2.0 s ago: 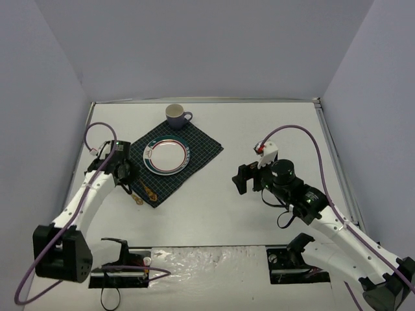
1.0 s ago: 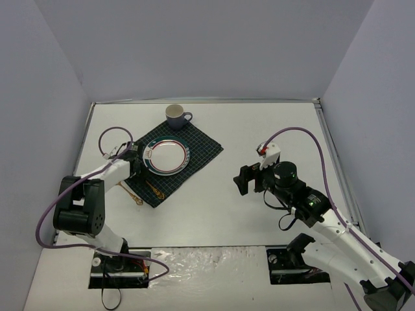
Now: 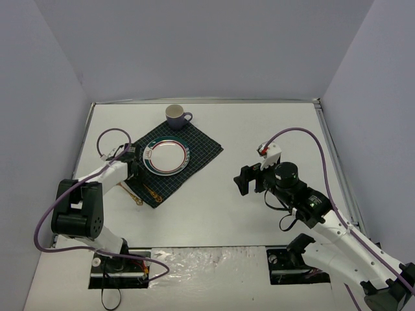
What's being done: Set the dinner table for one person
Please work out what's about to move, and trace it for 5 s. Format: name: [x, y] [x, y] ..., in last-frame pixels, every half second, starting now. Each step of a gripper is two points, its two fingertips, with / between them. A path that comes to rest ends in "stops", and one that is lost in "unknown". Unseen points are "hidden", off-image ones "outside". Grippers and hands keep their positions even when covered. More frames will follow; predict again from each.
gold spoon: [123, 187] [123, 187] [123, 187] [123, 187] [123, 187] [123, 187] [124, 187] [123, 184] [122, 176] [158, 166] [186, 153]
robot's left gripper: [138, 183]/[140, 181] [131, 176]/[138, 169] [106, 191]/[118, 176] [94, 186]/[107, 174] [107, 182]/[114, 176] [108, 182]/[114, 178] [110, 180]/[114, 177] [111, 178]/[112, 178] [98, 166]/[99, 165] [146, 155]/[147, 154] [170, 140]/[171, 140]
robot's right gripper: [235, 178]/[257, 168] [235, 178]/[257, 168] [235, 178]/[257, 168] [235, 178]/[256, 168] [234, 179]/[256, 168] [233, 181]/[254, 169] [233, 181]/[255, 169] [232, 182]/[254, 170] [230, 184]/[251, 172] [205, 174]/[222, 160] [186, 159]/[198, 151]

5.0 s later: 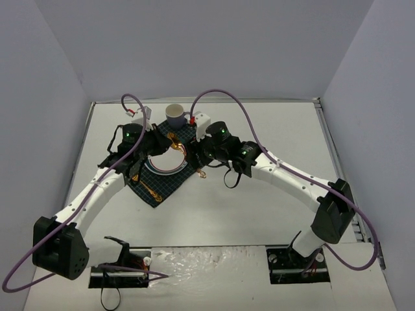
gold spoon: [185, 154] [187, 149] [188, 148] [189, 148] [192, 147] [200, 147] [199, 145] [196, 140] [198, 138] stops
robot's left gripper: [170, 141]/[171, 141] [172, 136]/[173, 135] [174, 135]/[175, 134] [174, 135]/[175, 135] [172, 139]/[179, 137] [134, 138]/[154, 132] [110, 150]/[135, 145] [108, 151]/[133, 147] stops
robot's right gripper: [187, 159]/[198, 150] [187, 158]/[194, 153] [189, 156]/[194, 152] [192, 156]/[195, 154] [196, 155]/[198, 154] [210, 149]/[211, 148] [203, 149]/[205, 148] [199, 143]/[201, 142] [203, 143]/[204, 142] stops

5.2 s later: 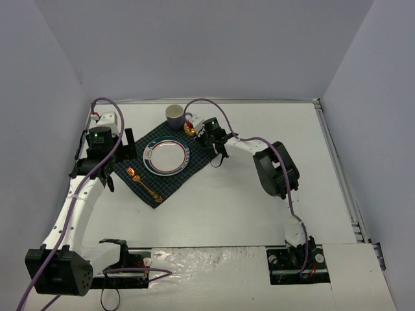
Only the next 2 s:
robot's left gripper: [108, 152]/[133, 148] [108, 152]/[133, 148] [108, 154]/[133, 150] [89, 156]/[119, 150] [71, 184]/[103, 175]
robot's right gripper: [205, 145]/[207, 143] [208, 146]/[210, 144] [212, 142]/[216, 138] [246, 121]/[270, 114] [286, 147]/[318, 146]

